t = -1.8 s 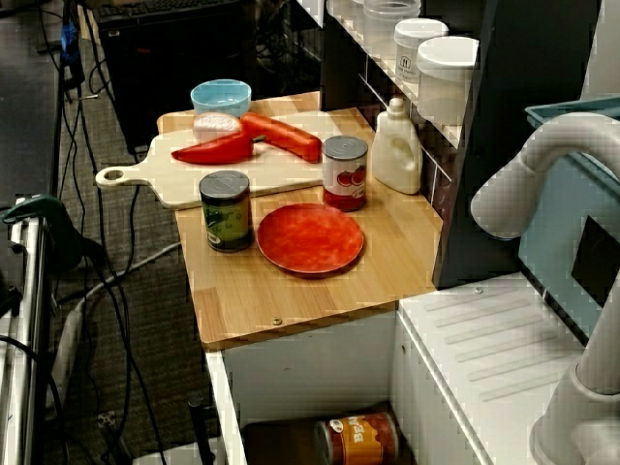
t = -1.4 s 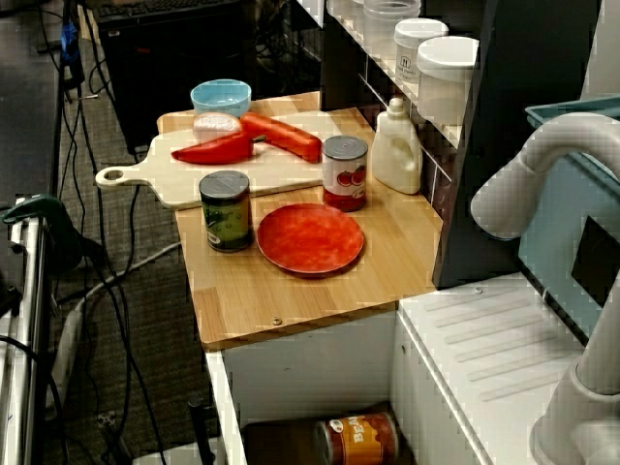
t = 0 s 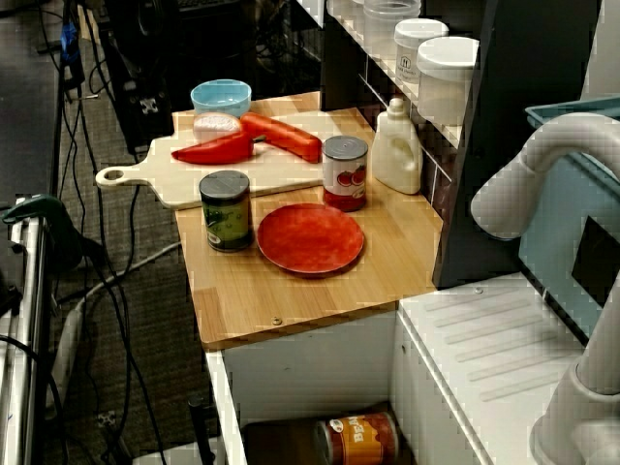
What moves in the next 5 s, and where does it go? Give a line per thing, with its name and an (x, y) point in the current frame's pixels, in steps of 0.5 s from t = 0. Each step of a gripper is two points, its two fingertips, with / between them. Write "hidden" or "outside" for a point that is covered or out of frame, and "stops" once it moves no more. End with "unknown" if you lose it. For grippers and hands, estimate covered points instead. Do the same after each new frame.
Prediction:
black robot gripper: (155, 137)/(158, 108) (170, 154)/(172, 125) (181, 165)/(181, 137) (193, 172)/(192, 144) (204, 175)/(202, 147) (209, 184)/(206, 156) (208, 191)/(206, 163) stops

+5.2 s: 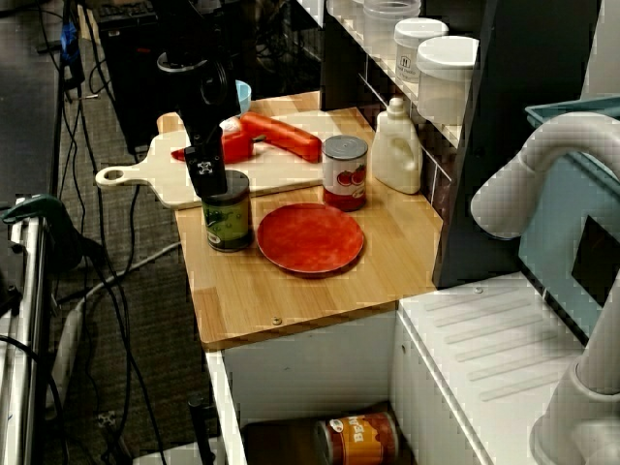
black robot gripper: (211, 194)/(209, 167) (217, 198)/(214, 171) (219, 199)/(216, 171) (216, 197)/(213, 170) (212, 184)/(209, 156) (209, 159)/(207, 133) (206, 134)/(204, 110) (210, 134)/(208, 111) (214, 135)/(212, 112) (213, 134)/(212, 112) (208, 140)/(208, 118)

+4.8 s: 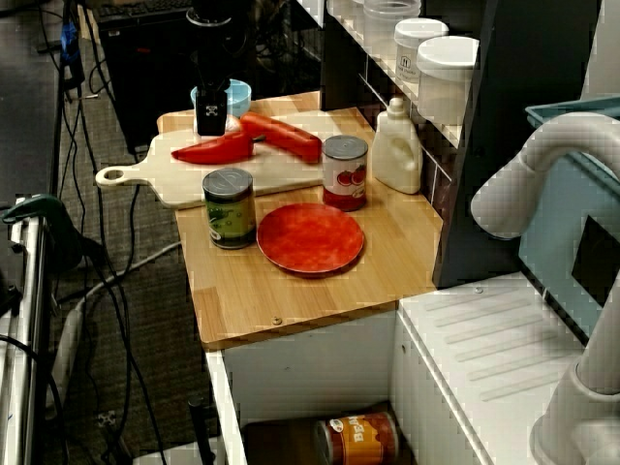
black robot gripper: (211, 134)/(210, 111) (204, 149)/(205, 127) (202, 148)/(204, 126) (201, 152)/(203, 130) (197, 161)/(200, 138) (193, 171)/(197, 147) (200, 164)/(201, 141) (200, 156)/(197, 135) (203, 154)/(195, 133) (212, 152)/(200, 131) (217, 153)/(204, 132)

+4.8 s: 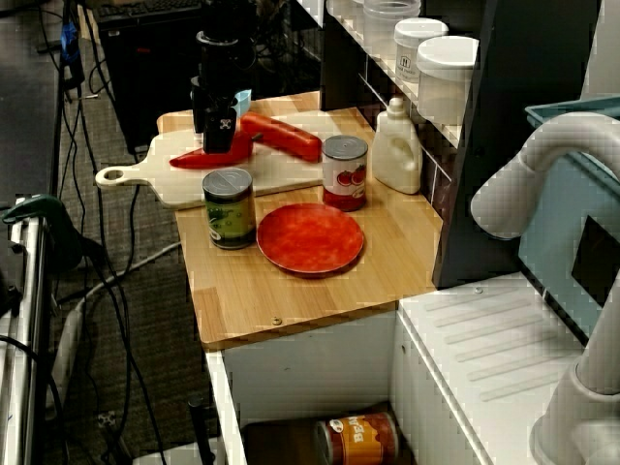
red chili pepper: (217, 152) (217, 152) (217, 152) (217, 152) (217, 152) (218, 151) (214, 152) (216, 144) (223, 130) (230, 114) (237, 98)
black robot gripper: (217, 151)/(203, 131) (218, 155)/(204, 135) (219, 160)/(205, 139) (219, 162)/(205, 141) (218, 163)/(205, 143) (217, 163)/(207, 146) (214, 164)/(204, 148) (215, 156)/(206, 140) (220, 142)/(211, 126) (227, 126)/(218, 110) (234, 110)/(226, 94)

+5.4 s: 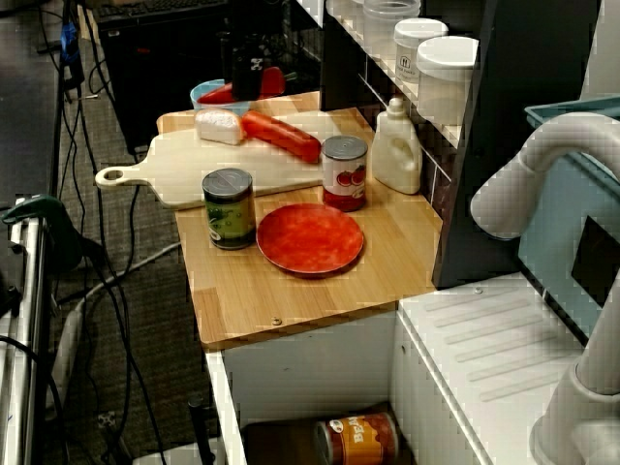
red chili pepper: (247, 88) (270, 78) (277, 74) (278, 77) (275, 86) (258, 87) (241, 84) (220, 83) (205, 93) (193, 106) (181, 118)
black robot gripper: (245, 99)/(236, 83) (269, 89)/(260, 74) (277, 83)/(267, 68) (279, 86)/(270, 71) (276, 96)/(266, 80) (258, 96)/(249, 81) (239, 95)/(231, 79) (216, 95)/(209, 79) (199, 106)/(194, 90) (185, 119)/(182, 102) (171, 133)/(170, 115)

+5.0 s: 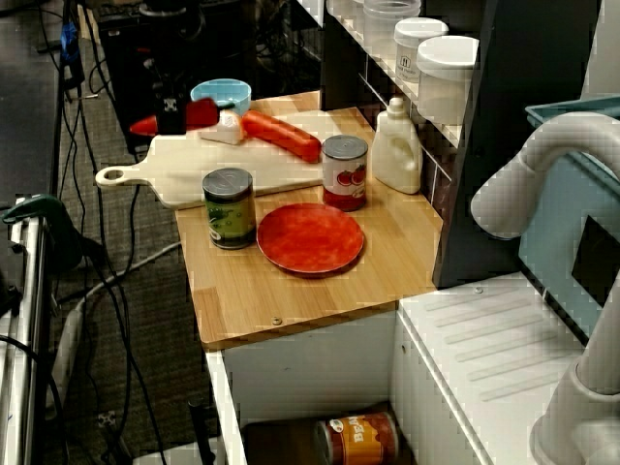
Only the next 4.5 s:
red chili pepper: (181, 118) (186, 141) (183, 158) (183, 174) (181, 180) stops
black robot gripper: (171, 133)/(170, 115) (176, 157)/(174, 139) (174, 173)/(172, 156) (174, 190)/(172, 171) (173, 196)/(172, 172) (180, 176)/(179, 153) (187, 157)/(185, 134) (194, 134)/(192, 111) (207, 97)/(202, 76) (215, 81)/(209, 61)

